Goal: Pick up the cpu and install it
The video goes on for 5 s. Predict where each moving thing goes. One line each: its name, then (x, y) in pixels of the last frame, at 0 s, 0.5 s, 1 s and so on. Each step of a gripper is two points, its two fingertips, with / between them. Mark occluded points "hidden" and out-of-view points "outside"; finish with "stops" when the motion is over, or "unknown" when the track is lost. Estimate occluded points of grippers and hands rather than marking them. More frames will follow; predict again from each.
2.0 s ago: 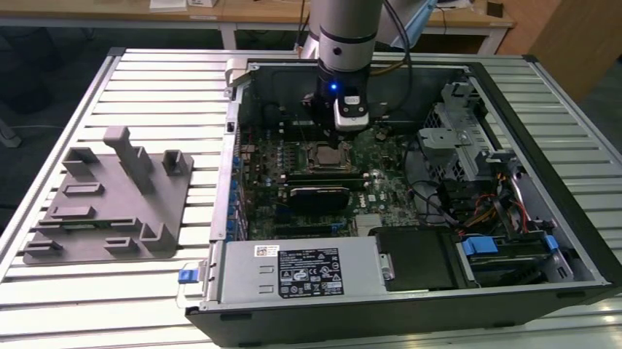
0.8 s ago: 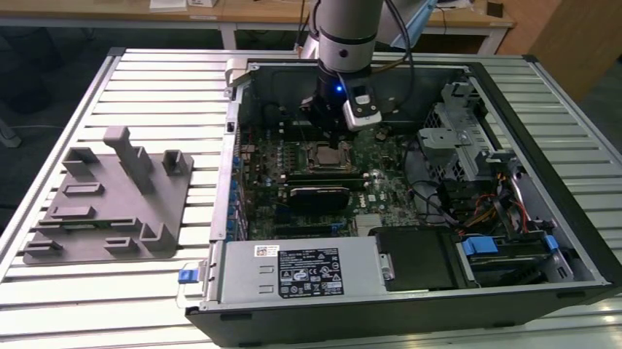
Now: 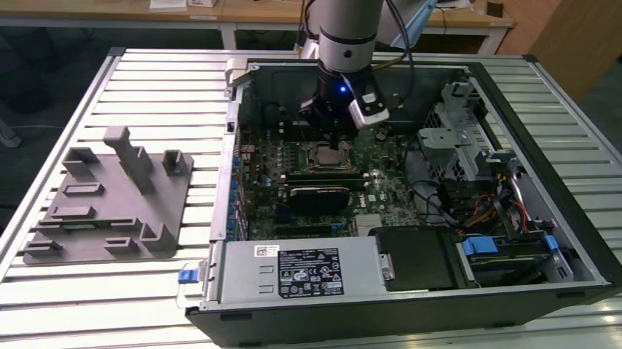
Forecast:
gripper: (333, 147)/(332, 146) (333, 147)/(332, 147) (332, 147)/(332, 147) (332, 149)/(331, 149) (328, 149)/(328, 149) (325, 150)/(324, 150) (323, 151)/(323, 151) (319, 152)/(319, 152) (317, 153)/(316, 153) stops

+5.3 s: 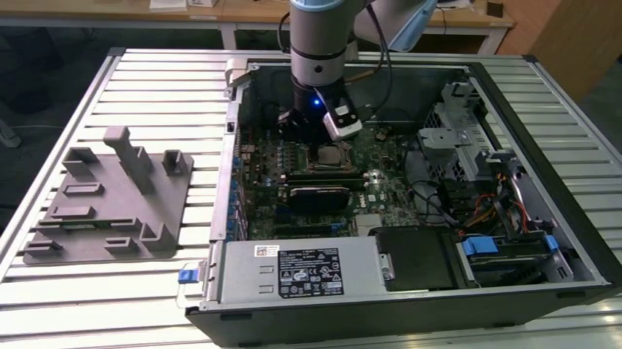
gripper: (312, 156)/(312, 156) (312, 156)/(312, 156) (312, 156)/(312, 156) (312, 156)/(312, 156) (312, 156)/(312, 156) (312, 155)/(312, 155) (312, 152)/(312, 152) (313, 149)/(312, 149) (313, 148)/(313, 148) (320, 148)/(320, 148) (328, 147)/(328, 147)

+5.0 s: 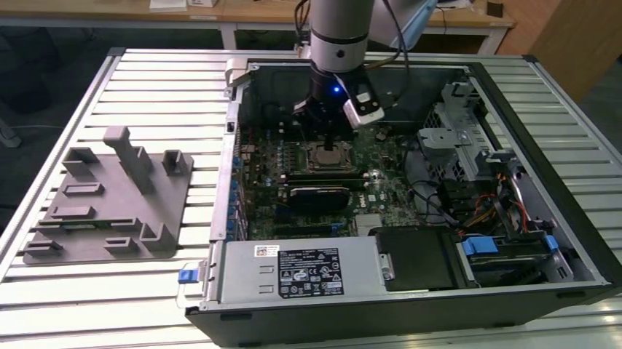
gripper: (328, 147)/(328, 147) (330, 147)/(329, 147) (330, 144)/(330, 144) (330, 144)/(330, 144) (330, 144)/(330, 144) (330, 144)/(329, 144) (327, 144)/(327, 144) (324, 144)/(323, 144) (320, 144)/(320, 144) (316, 144)/(315, 144) (311, 144)/(310, 144)

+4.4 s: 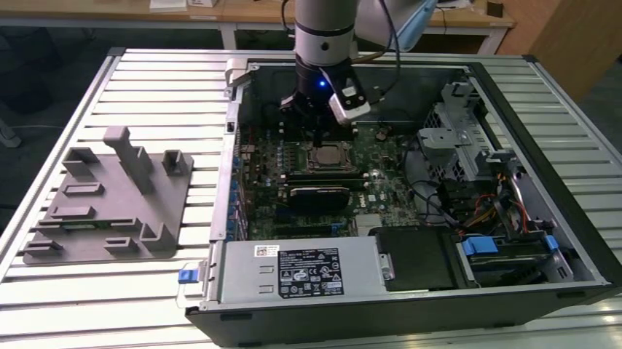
gripper: (317, 144)/(316, 144) (312, 144)/(311, 144) (306, 144)/(306, 144) (302, 144)/(302, 144) (299, 142)/(298, 142) (296, 139)/(296, 139) (295, 136)/(294, 136) (294, 134)/(293, 134) (292, 132)/(292, 132) (292, 129)/(292, 129) (292, 127)/(291, 127)

